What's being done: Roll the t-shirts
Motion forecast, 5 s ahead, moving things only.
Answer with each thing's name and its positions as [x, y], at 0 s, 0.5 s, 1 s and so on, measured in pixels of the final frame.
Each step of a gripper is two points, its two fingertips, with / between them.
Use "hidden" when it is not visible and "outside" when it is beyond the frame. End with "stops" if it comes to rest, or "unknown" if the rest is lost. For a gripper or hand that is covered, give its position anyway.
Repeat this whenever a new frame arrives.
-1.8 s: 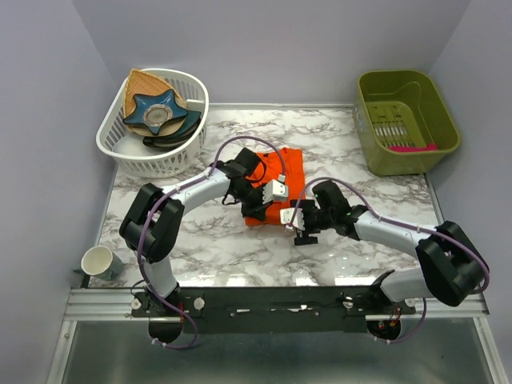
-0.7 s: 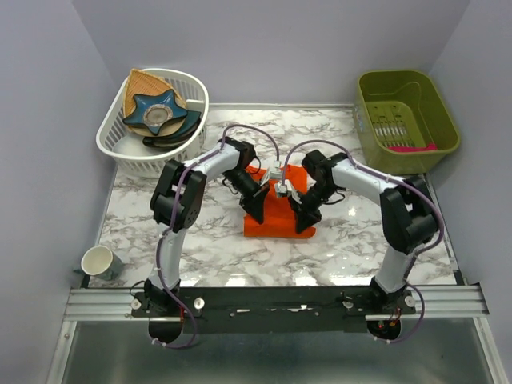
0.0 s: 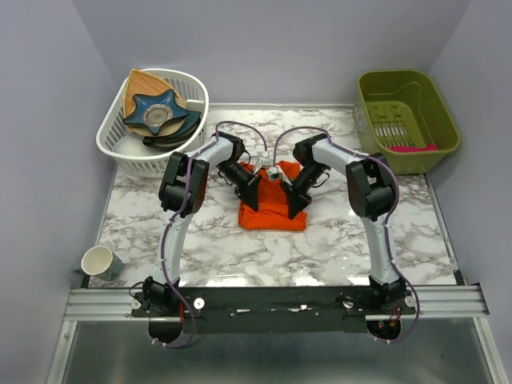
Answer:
orange t-shirt: [272, 197] [271, 197] [270, 197] [270, 197] [270, 197] [272, 195] [273, 195] [271, 198] [266, 199] [266, 210] [268, 215]
robot's left gripper: [258, 211]/[258, 211] [247, 196]/[249, 199] [249, 213]/[252, 234] [252, 225]/[251, 241] [257, 221]/[256, 229] [259, 220]/[259, 220] [257, 222]/[257, 222] [260, 222]/[260, 222] [257, 222]/[257, 222] [251, 225]/[251, 225] [252, 222]/[252, 222]
robot's right gripper: [290, 217]/[290, 217] [288, 218]/[288, 217] [287, 218]/[288, 217] [288, 218]/[288, 218] [287, 218]/[288, 218] [290, 219]/[292, 215] [313, 224]/[316, 199] [293, 230]/[294, 203] [288, 220]/[287, 210] [286, 223]/[286, 221] [288, 229]/[287, 228]

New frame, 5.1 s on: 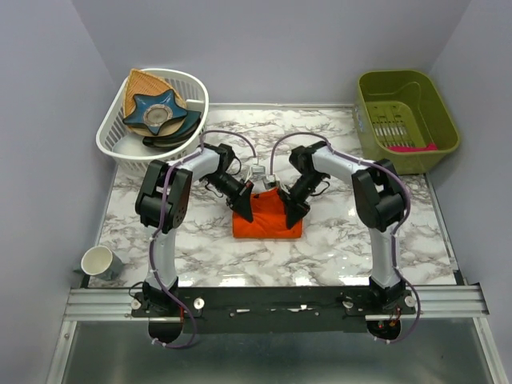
orange t-shirt: [268, 215] [264, 216] [262, 216] [262, 217] [262, 217] [264, 216] [273, 227] [271, 227] [269, 226] [270, 233] [267, 235]
robot's left gripper: [252, 220]/[252, 220] [249, 218]/[249, 218] [235, 199]/[238, 206] [243, 225]/[243, 242] [244, 226]/[242, 239] [246, 230]/[246, 230] [254, 239]/[254, 239] [256, 236]/[256, 236] [254, 235]/[254, 235] [254, 232]/[254, 232] [250, 232]/[250, 232]
robot's right gripper: [287, 227]/[286, 226] [282, 222]/[281, 221] [279, 225]/[279, 225] [279, 226]/[279, 226] [279, 226]/[279, 226] [279, 227]/[280, 226] [307, 213]/[310, 195] [295, 244]/[292, 217] [288, 245]/[285, 227] [287, 235]/[287, 234] [285, 236]/[285, 236]

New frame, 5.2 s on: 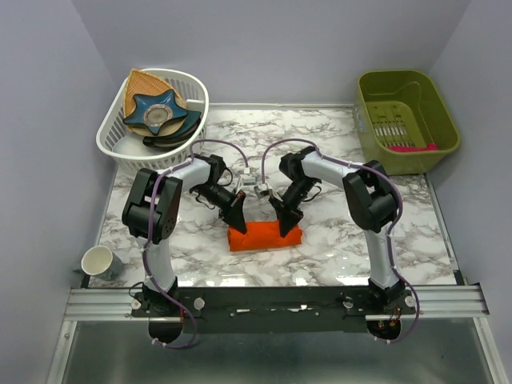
robot's left gripper: [246, 231]/[246, 231] [243, 233]/[243, 233] [223, 217]/[227, 220] [242, 228]/[242, 248] [261, 237]/[259, 255] [268, 233]/[265, 248] [270, 235]/[270, 238] [270, 234]/[269, 237] [268, 233]/[267, 237] [262, 234]/[261, 238] [262, 234]/[261, 236]
robot's right gripper: [282, 234]/[281, 233] [279, 235]/[279, 234] [277, 235]/[277, 235] [277, 235]/[278, 235] [277, 236]/[278, 236] [277, 236]/[278, 236] [279, 235]/[279, 235] [276, 234]/[280, 235] [311, 196]/[319, 191] [315, 232]/[320, 208] [297, 247]/[294, 218]

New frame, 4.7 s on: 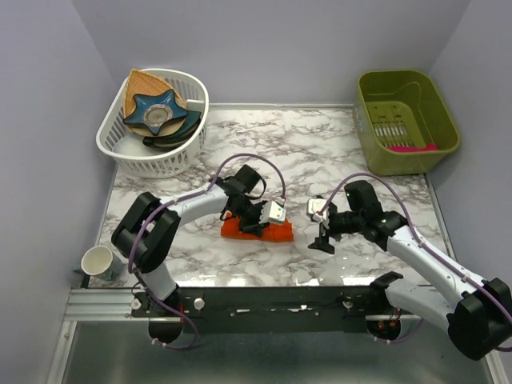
orange t-shirt: [257, 228] [257, 234] [260, 238] [261, 240] [262, 241] [260, 240] [261, 235] [269, 224] [276, 212] [306, 143] [352, 92]
robot's left gripper: [262, 234]/[262, 237] [262, 236]/[262, 238] [267, 234]/[267, 235] [268, 234]/[269, 235] [268, 234]/[268, 234] [266, 234]/[266, 234] [264, 235]/[263, 236] [259, 236]/[258, 237] [246, 172]/[248, 181] [238, 148]/[244, 157] [233, 158]/[239, 166]
robot's right gripper: [308, 244]/[310, 217] [294, 247]/[290, 218] [283, 256]/[274, 228] [275, 258]/[268, 231] [267, 245]/[264, 218] [270, 252]/[266, 227] [268, 255]/[264, 231] [262, 247]/[260, 236] [278, 248]/[276, 238] [311, 147]/[316, 138] [361, 101]/[369, 96]

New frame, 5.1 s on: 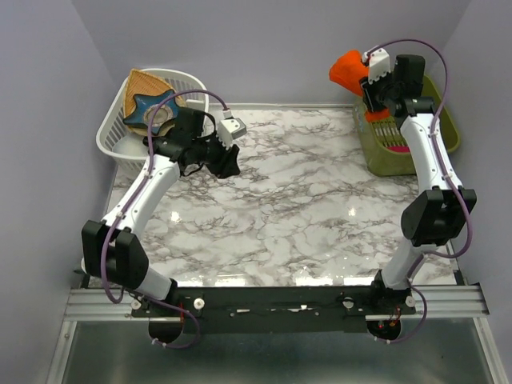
orange t-shirt: [361, 85] [379, 83] [387, 115] [386, 123] [354, 114] [349, 115] [358, 122] [355, 128] [355, 139] [355, 149] [357, 149]
green plastic bin: [406, 122] [406, 122] [406, 122] [406, 122] [378, 129] [364, 132] stops
rolled pink t-shirt: [413, 149] [413, 149] [413, 149] [413, 149] [376, 155] [358, 158] stops
robot's left gripper: [234, 163]/[240, 172] [235, 165]/[240, 173] [238, 171]/[243, 178] [234, 179]/[240, 187] [234, 178]/[240, 186] [236, 176]/[242, 184] [238, 182]/[244, 190] [242, 188]/[246, 196] stops
robot's right gripper: [365, 99]/[373, 94] [381, 98]/[390, 94] [388, 128]/[396, 125] [384, 136]/[392, 134] [346, 143]/[353, 142] [348, 118]/[355, 115] [368, 128]/[373, 122] [359, 134]/[361, 127] [357, 149]/[356, 142] [358, 159]/[355, 152] [360, 160]/[356, 149]

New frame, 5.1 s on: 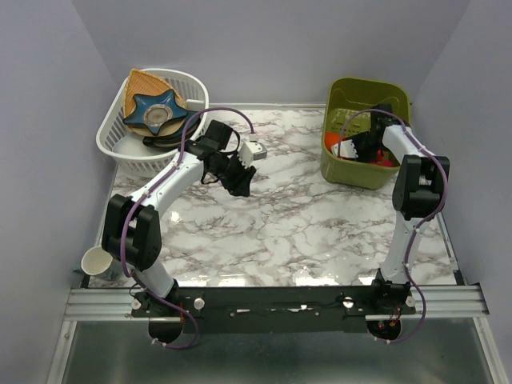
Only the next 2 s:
rolled pink t-shirt: [362, 161] [368, 165] stops
robot's right gripper: [361, 161]/[356, 147] [383, 168]/[378, 144] [378, 147]/[385, 126] [372, 163]/[378, 153] [374, 149]/[389, 133]

